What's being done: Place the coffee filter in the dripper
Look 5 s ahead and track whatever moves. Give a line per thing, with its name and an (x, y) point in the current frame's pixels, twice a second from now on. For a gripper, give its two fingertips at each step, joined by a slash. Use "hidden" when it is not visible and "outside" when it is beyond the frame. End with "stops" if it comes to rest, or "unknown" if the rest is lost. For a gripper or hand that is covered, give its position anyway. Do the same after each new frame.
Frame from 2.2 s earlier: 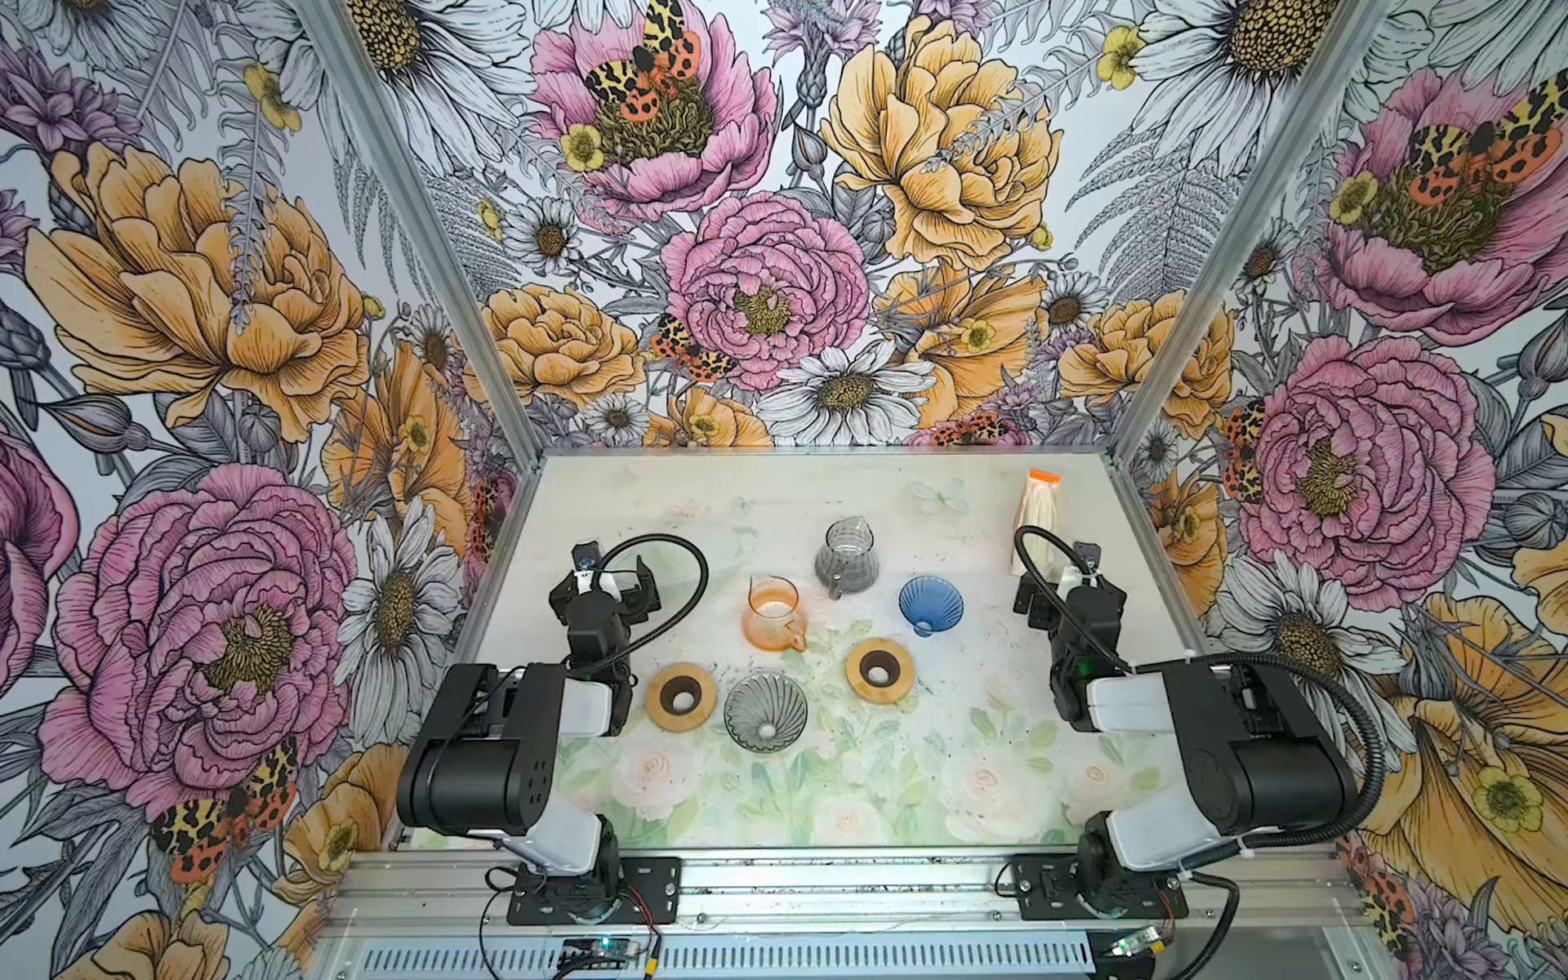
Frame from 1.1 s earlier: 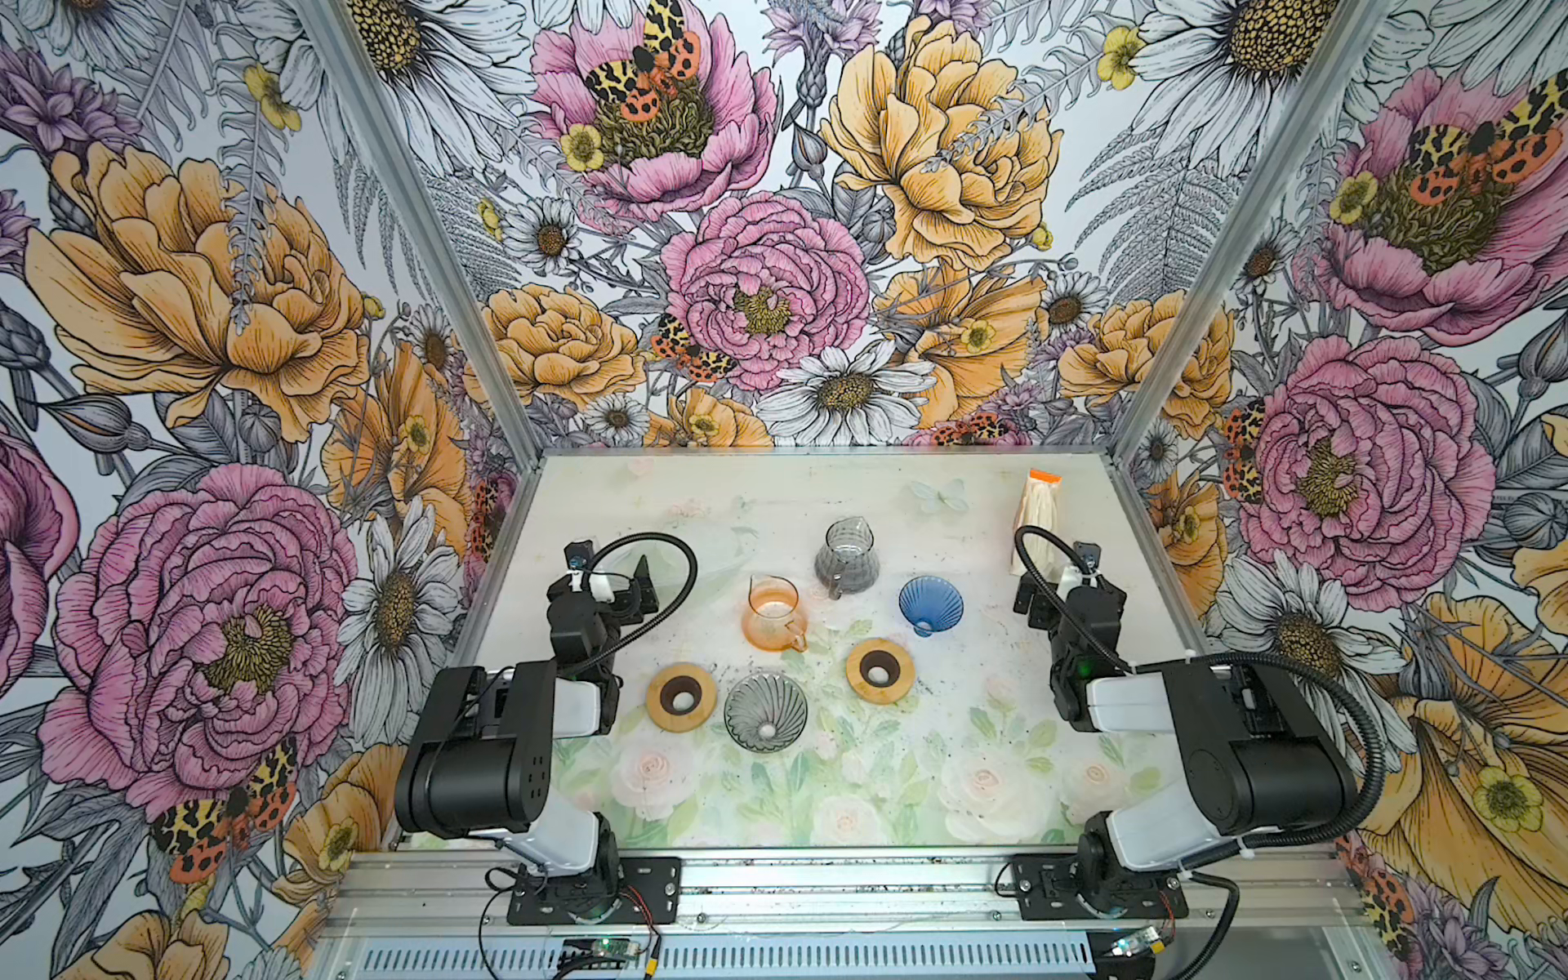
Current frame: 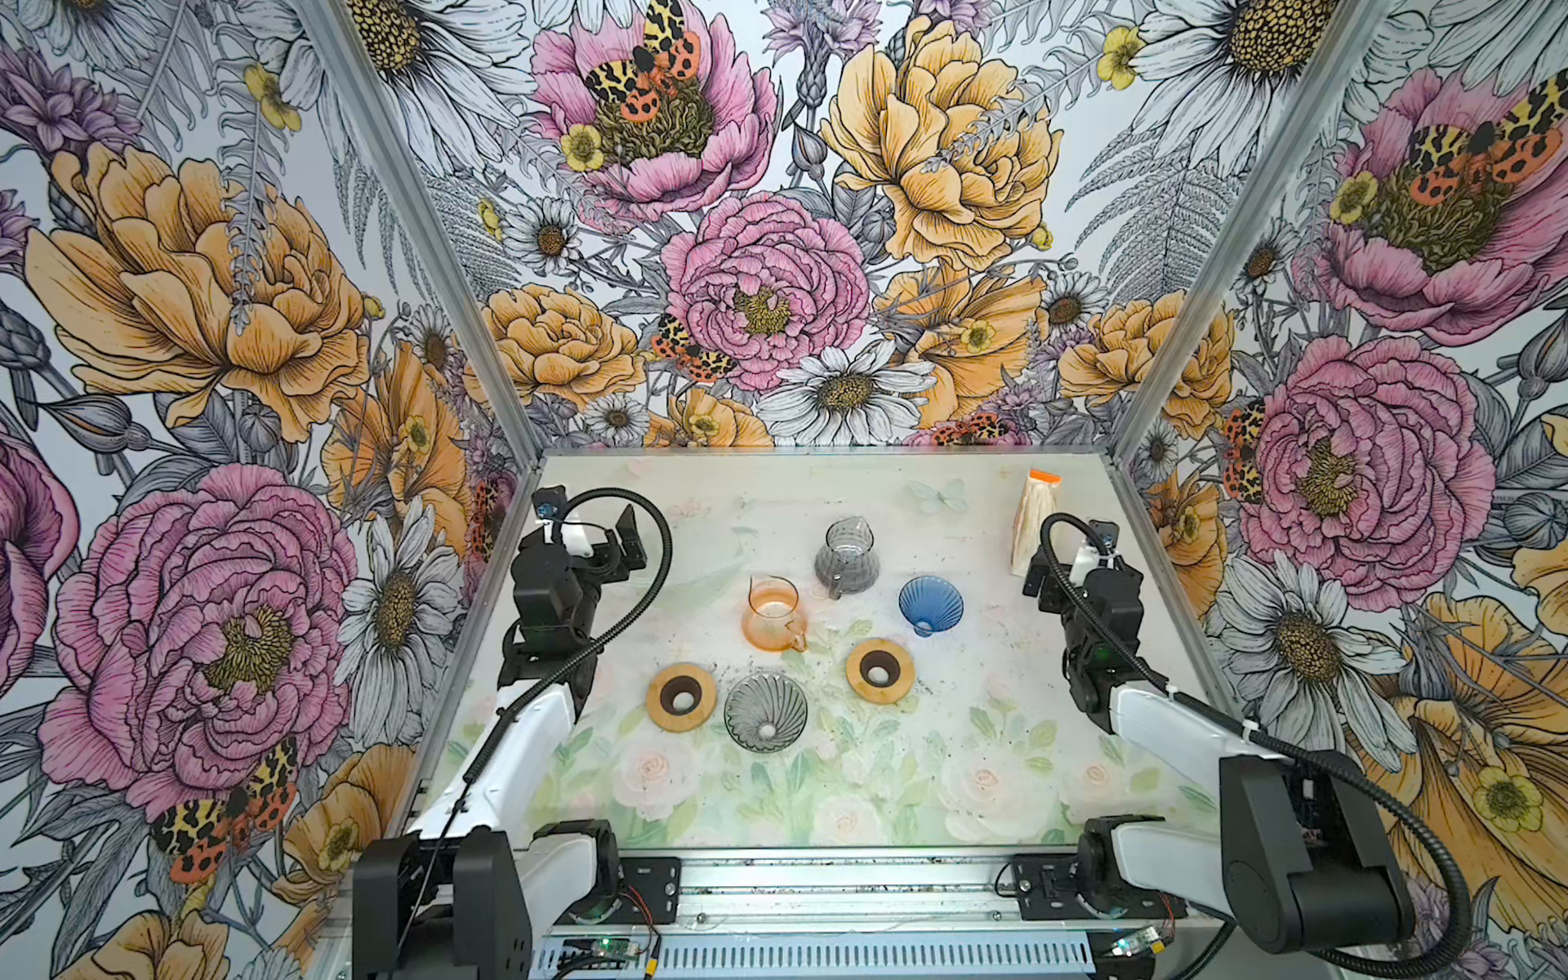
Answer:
robot's left gripper: (563, 519)/(630, 510) (588, 565)/(647, 545) (609, 634)/(664, 599) (625, 684)/(665, 646) (643, 743)/(678, 699) (651, 738)/(677, 700) (656, 723)/(677, 692) (665, 710)/(685, 683) (670, 699)/(684, 679) (668, 688)/(678, 673) (669, 684)/(677, 671)
robot's right gripper: (1040, 549)/(1107, 560) (1005, 531)/(1073, 529) (931, 562)/(989, 545) (866, 612)/(917, 583) (844, 624)/(893, 594) stops

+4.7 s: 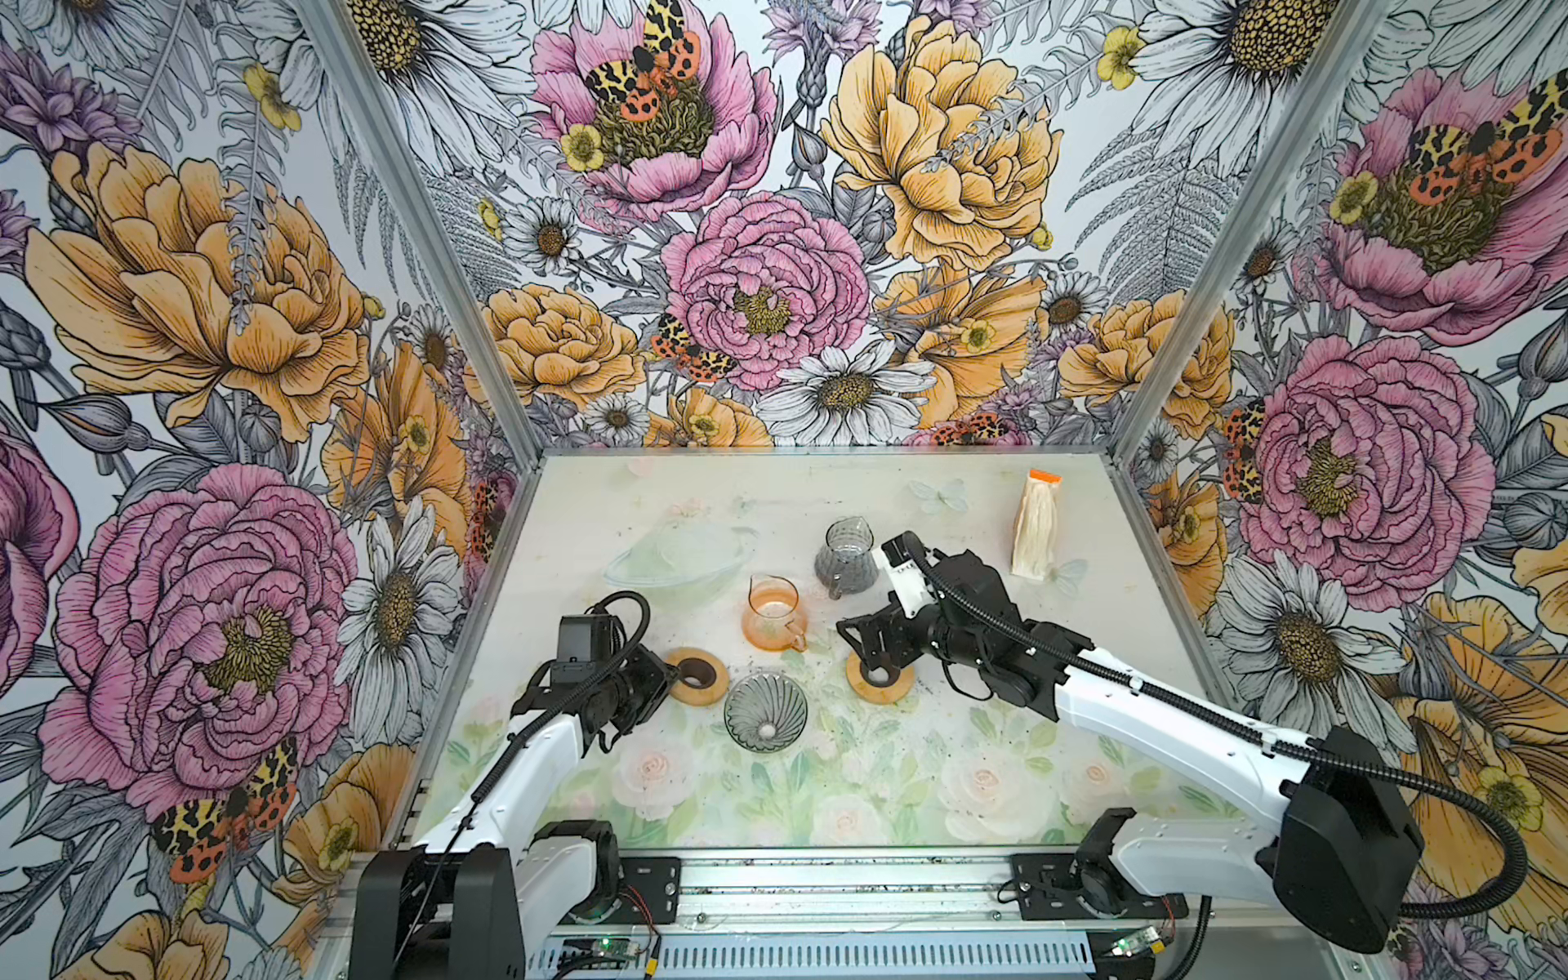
wooden ring dripper holder: (696, 676) (701, 669) (706, 664) (703, 666) (701, 669) (701, 663) (700, 645) (697, 610) (694, 575) (709, 562) (740, 571)
robot's left gripper: (668, 686)/(678, 672) (670, 678)/(677, 667) (670, 672)/(678, 658) (668, 683)/(681, 661) (677, 689)/(689, 668) (684, 682)/(692, 668) (679, 655)/(684, 648) (666, 630)/(670, 624) (667, 580)/(670, 575) (696, 562)/(699, 557) (742, 572)/(744, 568)

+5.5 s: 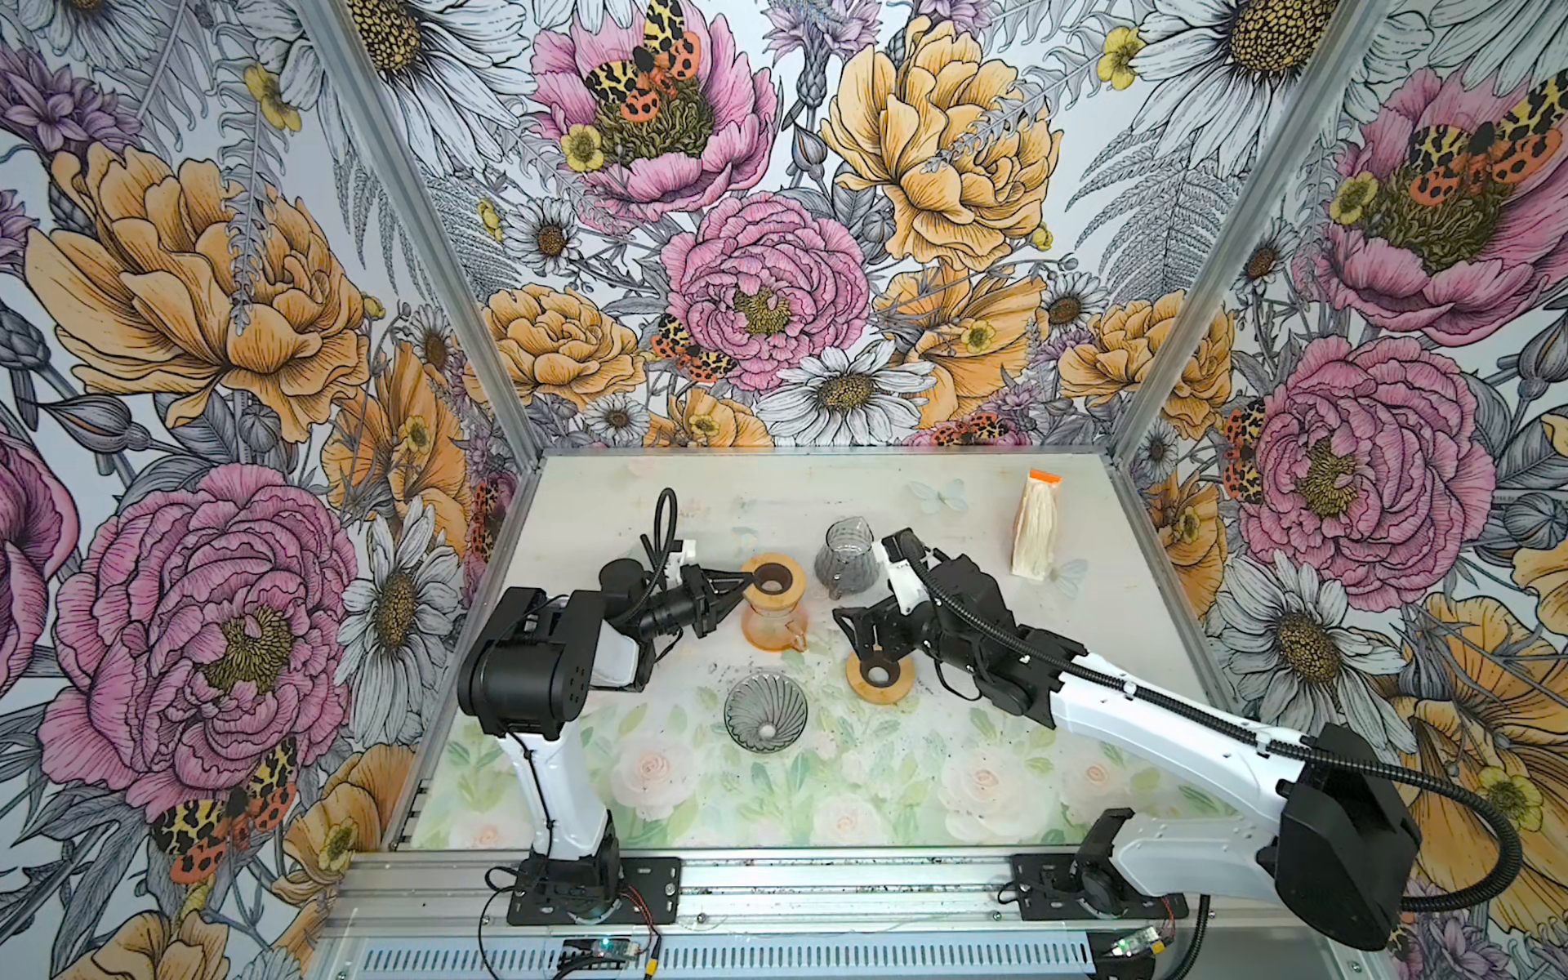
robot's left gripper: (754, 584)/(754, 579) (744, 594)/(743, 586) (744, 600)/(743, 580) (738, 588)/(747, 564) (724, 609)/(738, 582) (691, 608)/(725, 579) (667, 639)/(709, 608) (656, 653)/(701, 620) stops
robot's right gripper: (835, 613)/(887, 586) (836, 614)/(889, 587) (836, 614)/(889, 587) (824, 624)/(873, 596) (817, 637)/(865, 608) (794, 679)/(836, 651) (776, 699)/(815, 681) (775, 702)/(799, 694) (778, 704)/(792, 700) stops

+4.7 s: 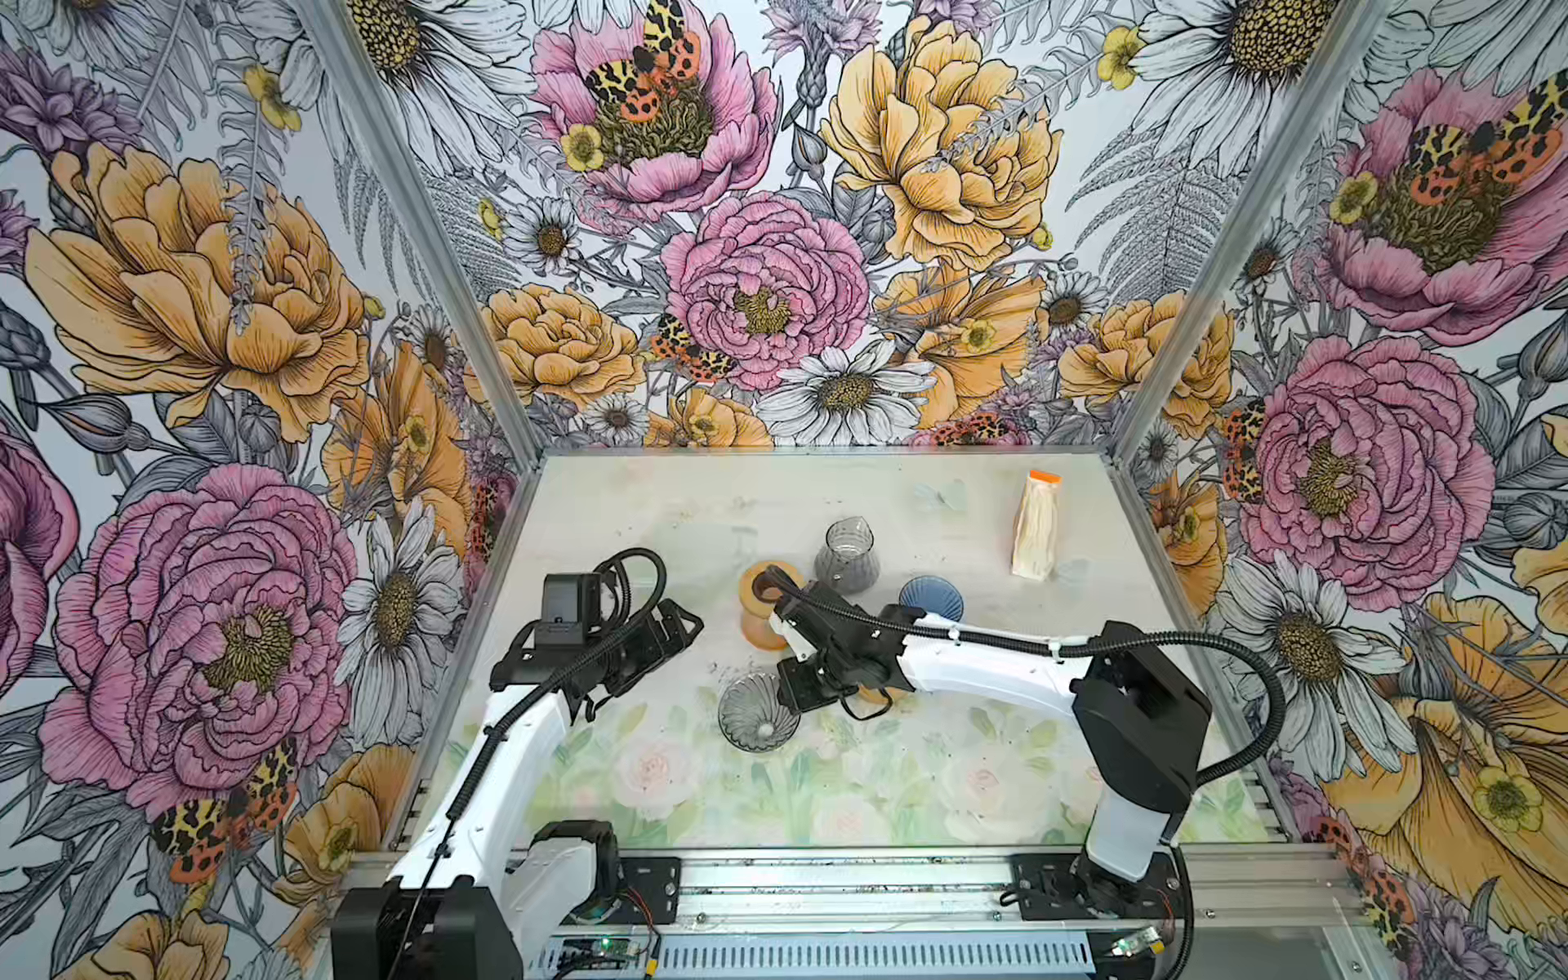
gray ribbed glass dripper: (757, 713) (760, 708) (763, 664) (770, 619) (780, 573) (776, 565) (778, 578) (777, 588) (775, 602) stops
robot's left gripper: (655, 659)/(700, 625) (654, 649)/(700, 616) (652, 634)/(699, 604) (652, 630)/(700, 600) (654, 622)/(704, 594) (657, 617)/(709, 592) (657, 618)/(709, 593) (660, 600)/(712, 576) (681, 595)/(731, 577) (704, 596)/(747, 585) (724, 600)/(756, 593)
robot's right gripper: (780, 700)/(784, 698) (782, 694)/(786, 693) (786, 655)/(789, 654) (798, 595)/(801, 594) (806, 557)/(809, 557) (798, 559)/(801, 559) (803, 573)/(807, 574) (800, 584)/(803, 584) (799, 603)/(802, 603) (801, 600)/(813, 601) (799, 591)/(818, 591)

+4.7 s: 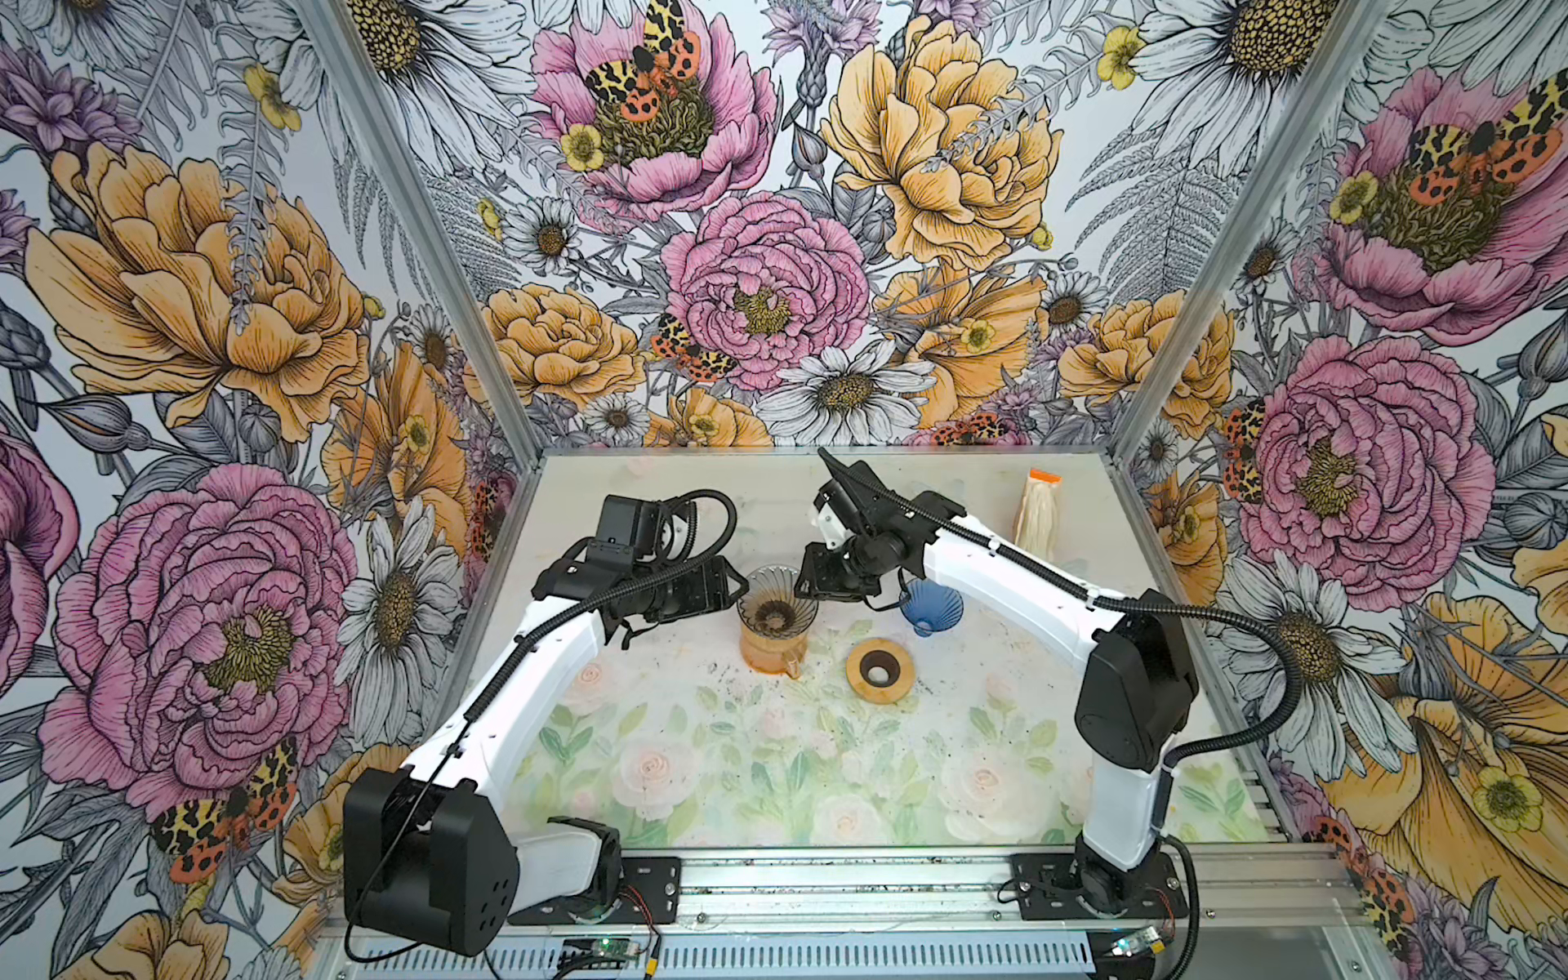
robot's left gripper: (709, 597)/(747, 588) (729, 601)/(759, 595) (730, 602)/(758, 597) (733, 602)/(755, 598) (740, 593)/(761, 589) (742, 599)/(761, 596) stops

